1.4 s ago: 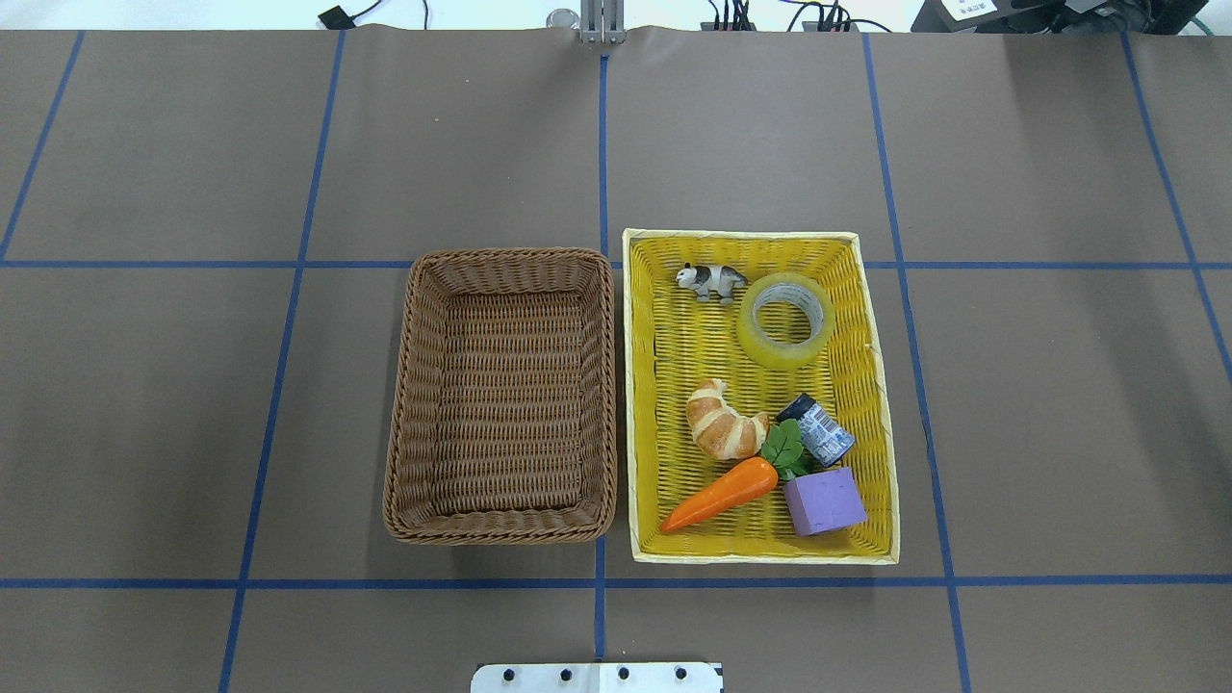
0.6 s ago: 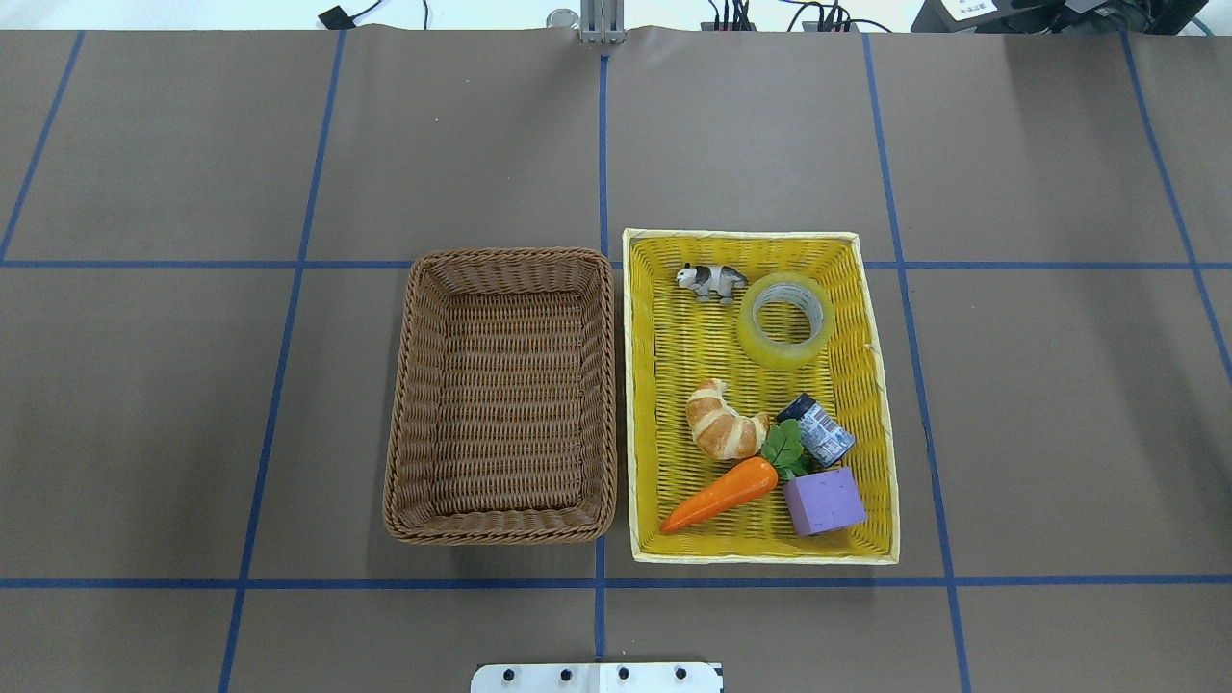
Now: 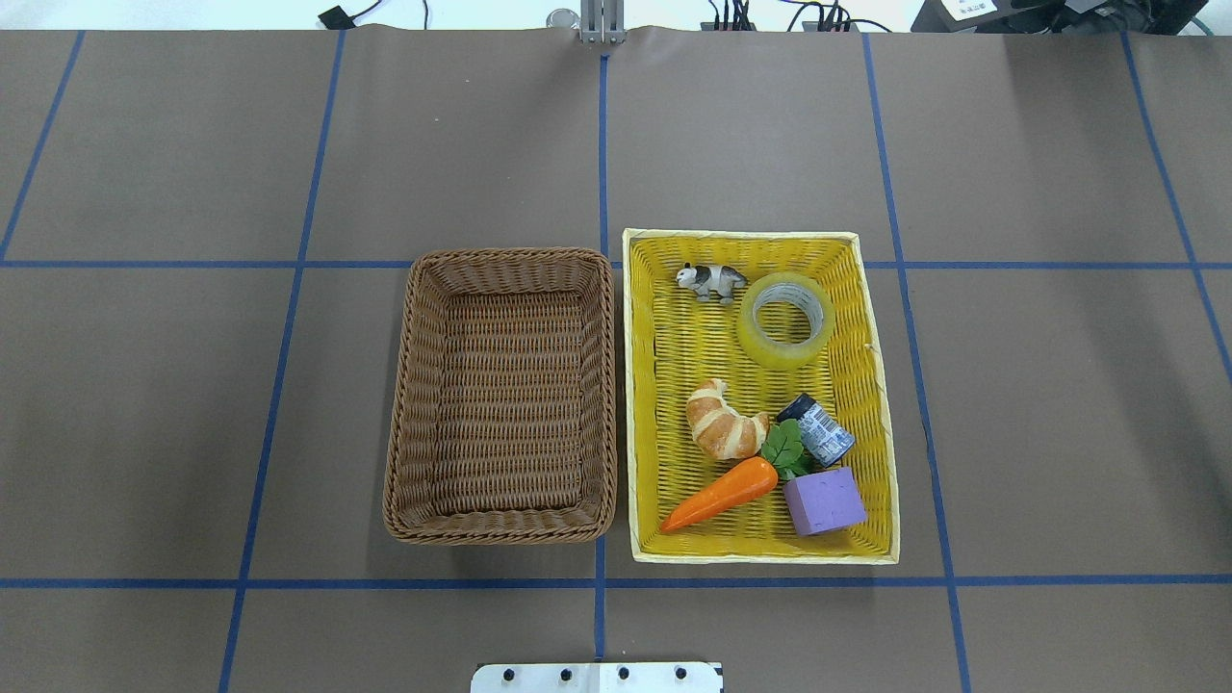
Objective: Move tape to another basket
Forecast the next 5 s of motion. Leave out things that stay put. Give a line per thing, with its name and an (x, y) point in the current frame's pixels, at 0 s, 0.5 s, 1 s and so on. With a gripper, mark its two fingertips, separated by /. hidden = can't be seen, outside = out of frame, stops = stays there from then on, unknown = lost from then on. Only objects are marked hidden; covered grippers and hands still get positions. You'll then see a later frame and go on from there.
yellow tape roll: (785, 320) (785, 320) (785, 320) (785, 320) (785, 320) (785, 320) (785, 320) (785, 320) (785, 320) (784, 320) (766, 282)
robot's right gripper: outside outside outside (1126, 200)/(1178, 166) (911, 219)/(960, 182) (832, 298)/(878, 256) (811, 314)/(857, 271) (798, 320)/(843, 276) (788, 326)/(833, 284) (793, 328)/(826, 298) (805, 290)/(817, 281)

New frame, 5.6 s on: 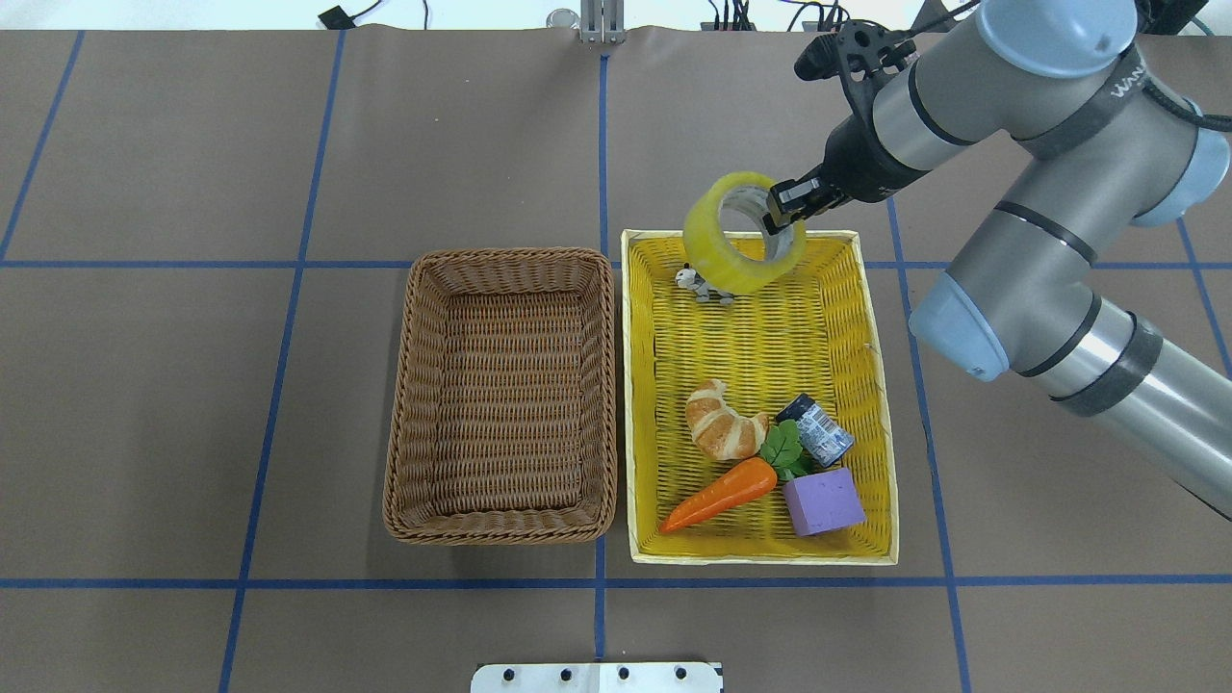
yellow tape roll: (743, 233) (644, 215) (560, 223) (528, 230) (495, 280) (479, 286) (479, 275) (481, 277) (482, 279) (482, 284) (477, 304)
robot's left gripper: outside outside (47, 81)/(77, 33) (262, 104)/(256, 13) (378, 159)/(358, 46) (420, 222)/(402, 111) (419, 237)/(398, 122) (429, 255)/(409, 140) (451, 288)/(437, 178) (468, 291)/(460, 210) (476, 289)/(473, 261)
robot's right gripper: (773, 234)/(787, 229) (674, 224)/(689, 226) (590, 243)/(603, 250) (554, 252)/(566, 262) (526, 310)/(538, 319) (503, 319)/(517, 329) (512, 303)/(525, 313) (513, 304)/(526, 314) (513, 306)/(525, 316) (509, 300)/(530, 318) (521, 274)/(566, 329)

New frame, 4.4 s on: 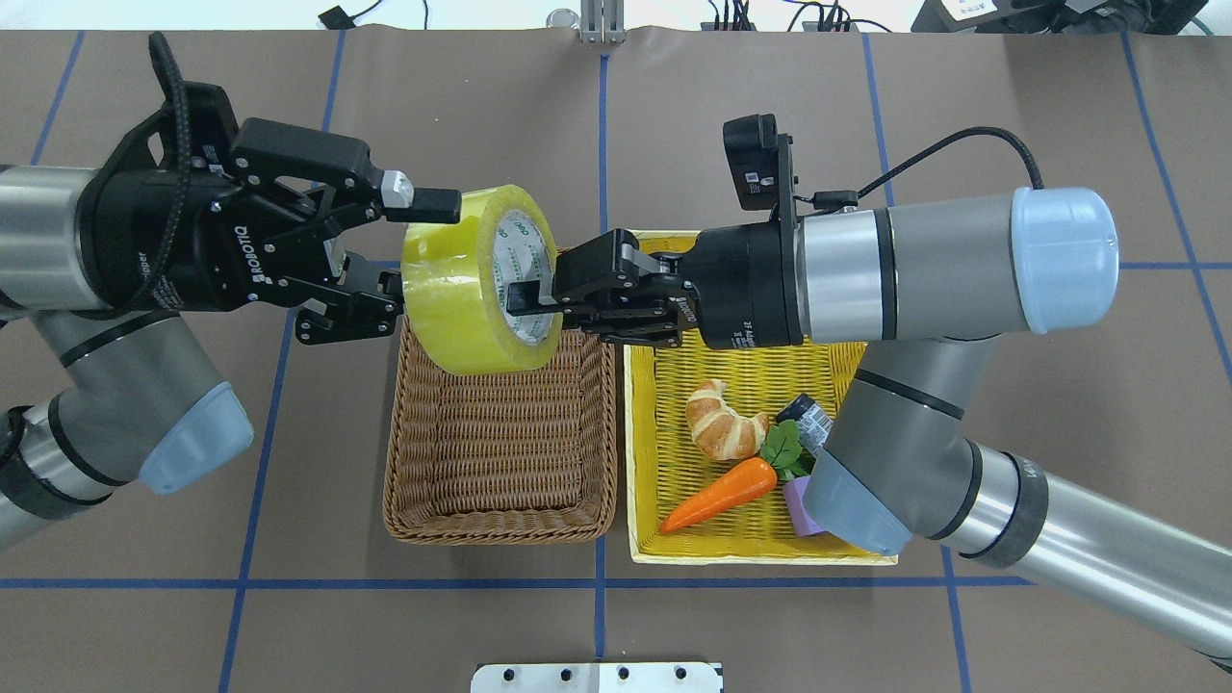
yellow tape roll: (483, 281) (478, 301) (473, 321) (476, 322) (483, 316) (471, 347) (484, 370) (510, 378) (524, 377) stops
robot's left gripper: (462, 292)/(451, 197) (477, 287)/(474, 259) (472, 291)/(471, 264) (502, 274)/(507, 251) (509, 289)/(520, 272) (504, 314)/(519, 302) (513, 363)/(531, 355) (542, 371)/(561, 363) (462, 378)/(537, 366) (285, 329)/(377, 330) (24, 246)/(119, 260)
robot's right gripper: (511, 303)/(528, 317) (513, 276)/(558, 329) (661, 244)/(702, 290) (892, 134)/(927, 174) (1017, 23)/(1064, 40) (1132, 43)/(1202, 15) (1206, 100)/outside (1230, 126)/outside (1220, 150)/outside outside outside

